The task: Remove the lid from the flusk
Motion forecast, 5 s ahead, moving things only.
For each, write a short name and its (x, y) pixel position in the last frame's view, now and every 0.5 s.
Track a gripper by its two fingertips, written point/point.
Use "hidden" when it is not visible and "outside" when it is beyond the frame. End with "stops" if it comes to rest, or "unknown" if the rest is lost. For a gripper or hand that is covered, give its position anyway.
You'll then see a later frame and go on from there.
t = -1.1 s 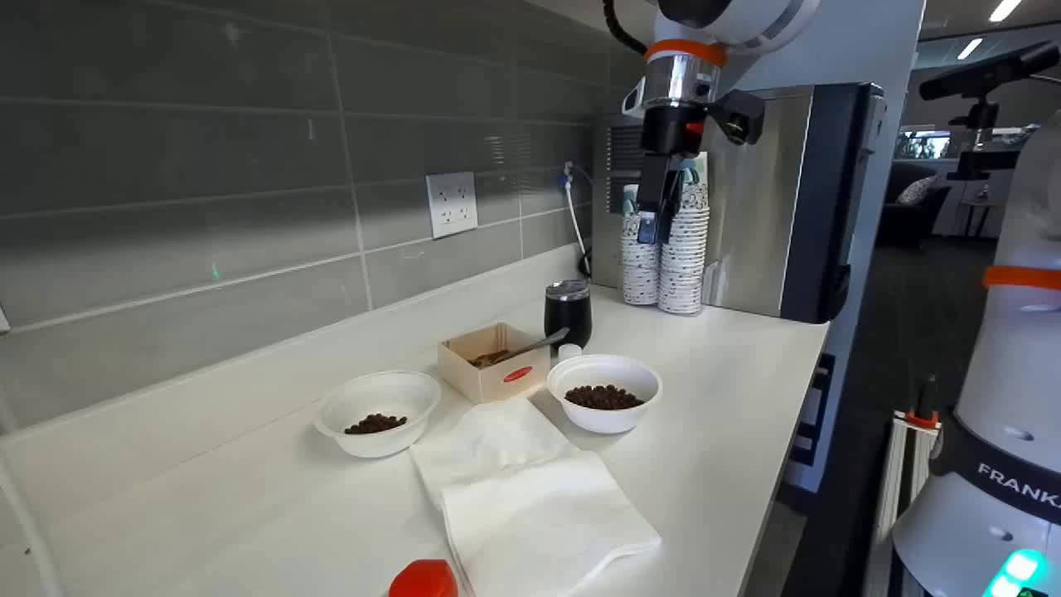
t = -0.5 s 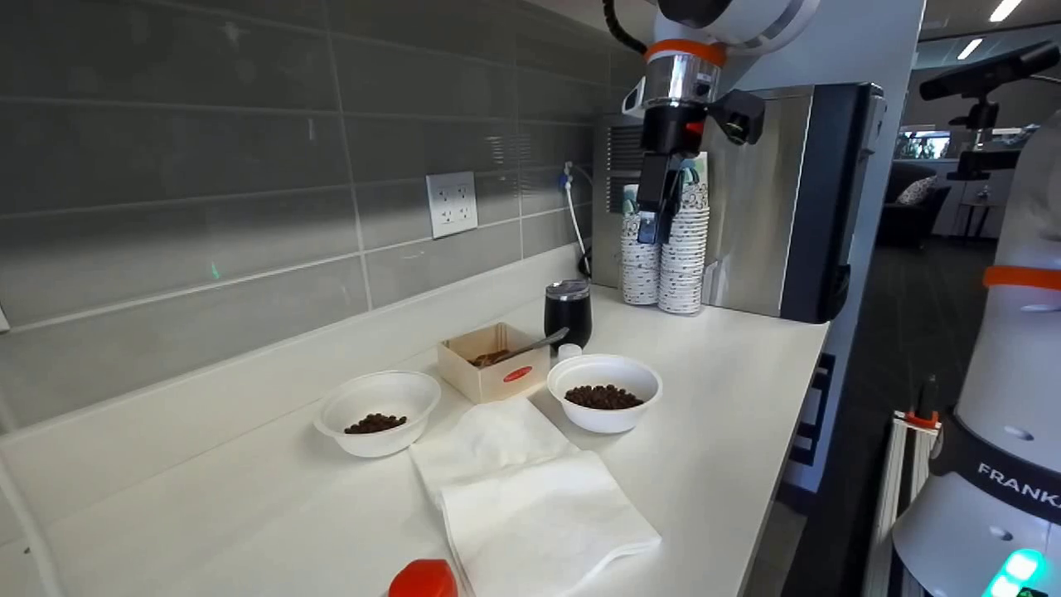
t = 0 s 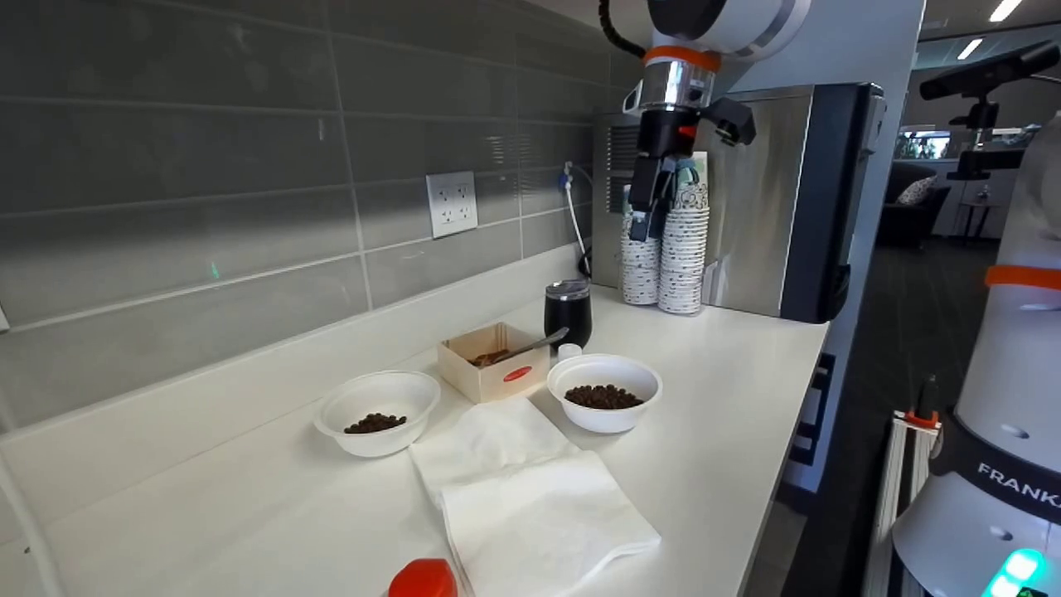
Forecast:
gripper: (654, 239)/(639, 242) (630, 242)/(612, 249) (609, 258)/(590, 265) (597, 276)/(579, 285) (589, 282)/(570, 293) (584, 281)/(566, 294) (580, 281)/(561, 294) stops

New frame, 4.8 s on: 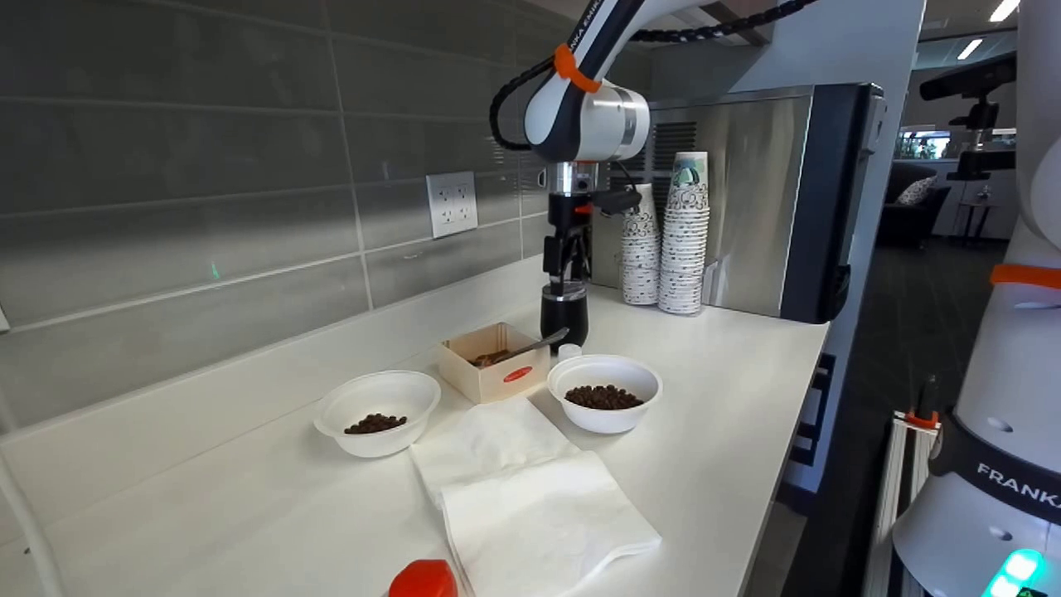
clear plastic flask lid: (564, 290) (564, 281) (565, 272) (590, 277) (617, 284) (615, 304) (613, 324) (612, 340) stops
gripper: (575, 282)/(559, 294) (573, 274)/(556, 286) (578, 266)/(561, 277) (603, 271)/(586, 283) (630, 278)/(612, 290) (638, 295)/(619, 309) (628, 318)/(608, 333) (624, 332)/(604, 346) (624, 328)/(602, 343) (618, 285)/(595, 297) unknown

